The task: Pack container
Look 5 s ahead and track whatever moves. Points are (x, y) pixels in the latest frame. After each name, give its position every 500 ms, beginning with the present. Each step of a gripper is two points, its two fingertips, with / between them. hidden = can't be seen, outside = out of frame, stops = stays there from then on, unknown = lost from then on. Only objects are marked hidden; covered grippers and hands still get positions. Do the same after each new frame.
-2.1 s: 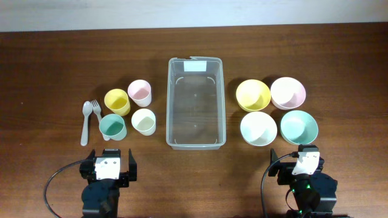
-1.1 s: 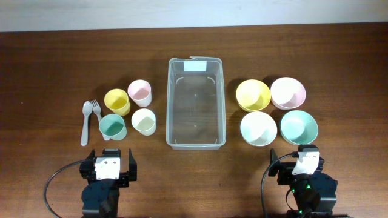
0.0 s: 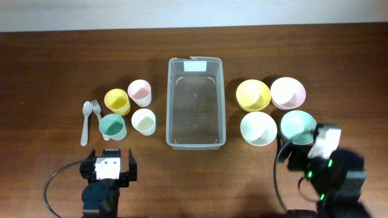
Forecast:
teal bowl: (299, 128) (299, 128) (299, 128) (299, 128) (300, 127) (305, 115) (260, 85) (205, 70) (193, 79) (192, 87) (192, 87)
robot's right gripper: (280, 132)/(312, 135) (287, 108)/(317, 117) (300, 125)/(317, 139) (298, 129)/(311, 141) (309, 142)/(309, 142) (316, 129)/(316, 129) (265, 85)/(265, 85) (206, 80)/(206, 80) (203, 76)/(207, 77) (208, 80)/(216, 82) (277, 77)/(298, 87)

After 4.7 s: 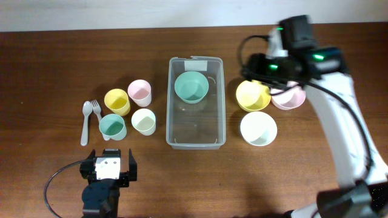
pink bowl: (288, 93) (288, 93) (288, 93) (289, 93) (295, 84) (262, 73) (196, 79) (190, 85) stops
robot's right gripper: (245, 73)/(263, 78) (295, 80)/(315, 92) (290, 94)/(305, 105) (299, 98)/(306, 104) (300, 104)/(300, 104) (279, 61)/(279, 61) (202, 82)/(202, 82) (198, 81)/(207, 80) (256, 63)/(268, 66) (260, 93)/(272, 97) (264, 100)/(265, 100)

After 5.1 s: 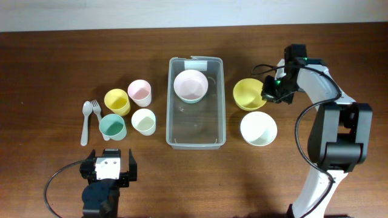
yellow bowl: (250, 94) (244, 62) (188, 75) (192, 77) (191, 82) (190, 83) (190, 83) (190, 83) (191, 84) (193, 87) (194, 91)
robot's right gripper: (262, 98)/(262, 98) (252, 64)/(252, 64) (205, 75)/(205, 75) (205, 73)/(208, 73) (214, 62)/(220, 64) (203, 67)/(213, 67) (203, 69)/(212, 68) (204, 71)/(211, 70) (202, 77)/(204, 77) (208, 89)/(208, 89) (202, 73)/(208, 72)

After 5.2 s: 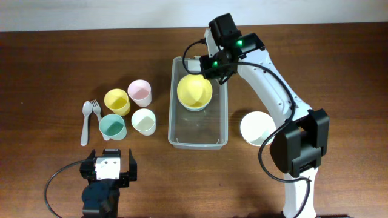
robot's right gripper: (203, 74)/(208, 73) (187, 83)/(191, 82) (185, 88)/(189, 87) (186, 90)/(192, 89) (184, 93)/(189, 92) (188, 89)/(194, 87) (230, 65)/(241, 64) (265, 60)/(280, 61) (283, 105)/(305, 109) (277, 122)/(291, 130) (269, 135)/(275, 139)

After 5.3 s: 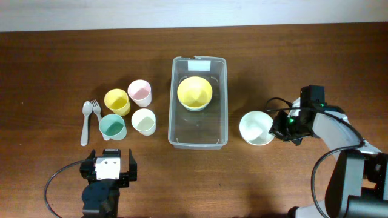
white bowl: (257, 128) (263, 93) (225, 81) (196, 88) (195, 91) stops
robot's left gripper: (95, 151)/(129, 150) (95, 151)/(129, 150) (95, 151)/(129, 150) (95, 151)/(129, 150) (95, 151)/(129, 150) (95, 151)/(128, 150) (99, 143)/(133, 145) (91, 129)/(128, 129) (67, 91)/(101, 87) (85, 115)/(112, 106) (86, 120)/(107, 112)
robot's right gripper: (270, 132)/(271, 133) (273, 122)/(273, 122) (234, 83)/(234, 83) (208, 90)/(208, 90) (214, 77)/(221, 79) (297, 66)/(321, 84) (308, 69)/(334, 90) stops

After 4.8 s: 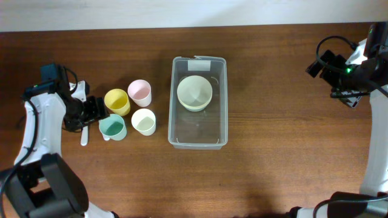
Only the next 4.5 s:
teal cup: (113, 127) (113, 127) (112, 126) (120, 120) (141, 106) (162, 93) (199, 107) (211, 120) stops
robot's left gripper: (87, 122)/(108, 114) (87, 123)/(108, 115) (90, 127)/(107, 120) (101, 126)/(101, 126) (95, 123)/(95, 123) (144, 88)/(144, 88) (197, 108)/(197, 108) (202, 112)/(203, 112) (189, 102)/(205, 110) (130, 88)/(152, 90)

